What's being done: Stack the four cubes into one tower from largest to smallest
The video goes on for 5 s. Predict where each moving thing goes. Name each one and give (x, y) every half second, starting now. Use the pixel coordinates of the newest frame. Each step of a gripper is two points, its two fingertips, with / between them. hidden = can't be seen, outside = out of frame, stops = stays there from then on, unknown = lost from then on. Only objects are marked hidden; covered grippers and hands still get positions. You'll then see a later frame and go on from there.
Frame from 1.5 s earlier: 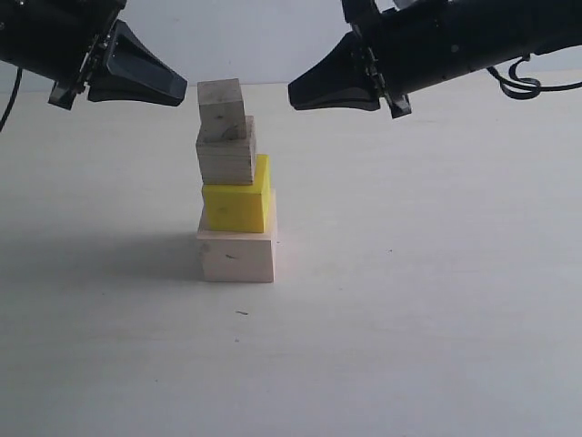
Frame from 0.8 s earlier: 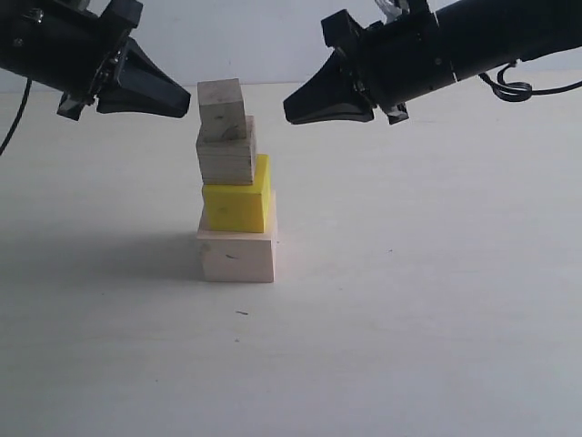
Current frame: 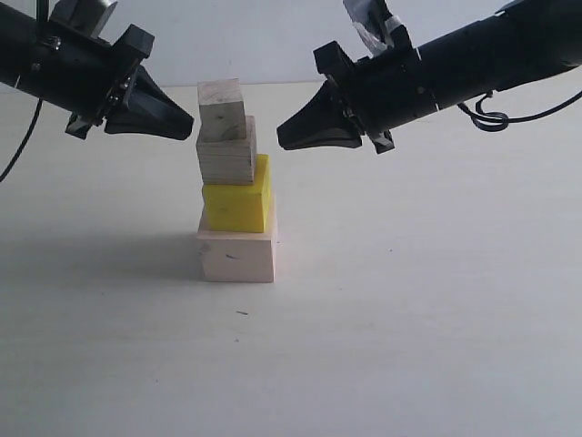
robot's left gripper: (194, 132)/(194, 131) (205, 138)/(205, 138) (205, 138)/(205, 138) (198, 126)/(198, 126) (194, 116)/(194, 115) (198, 107)/(199, 106) (204, 106)/(205, 106) stops
robot's right gripper: (278, 140)/(278, 140) (261, 151)/(261, 151) (267, 154)/(267, 154) (267, 154)/(267, 154) (260, 136)/(260, 136) (255, 129)/(255, 129) (252, 127)/(252, 127) stops

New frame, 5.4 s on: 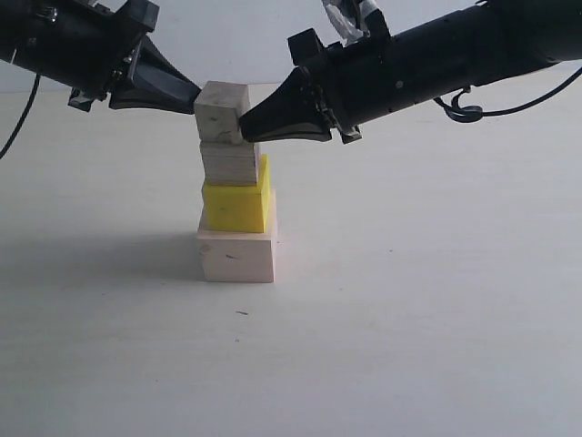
robot's left gripper: (204, 106)/(205, 106) (206, 108)/(206, 107) (206, 109)/(207, 109) (205, 106)/(205, 105) (172, 100)/(172, 100) (162, 155)/(162, 155) (154, 171)/(155, 171) stops
robot's right gripper: (240, 133)/(240, 133) (242, 137)/(242, 137) (263, 118)/(263, 118) (265, 122)/(266, 122) (307, 113)/(307, 113) (318, 153)/(318, 154) (306, 170)/(307, 170) (296, 172)/(296, 172) (290, 185)/(290, 186) (280, 185)/(280, 185) (276, 183)/(276, 183)

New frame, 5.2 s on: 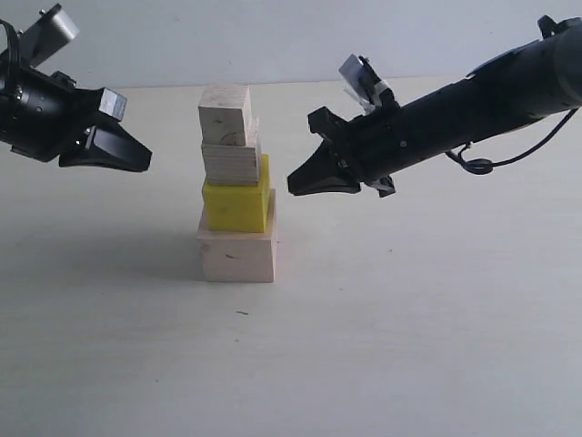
robot's left gripper: (151, 162)/(151, 162) (44, 36)/(45, 36) outside outside outside outside outside outside outside outside outside
robot's right gripper: (292, 186)/(292, 186) (433, 52)/(433, 53) outside outside outside stops

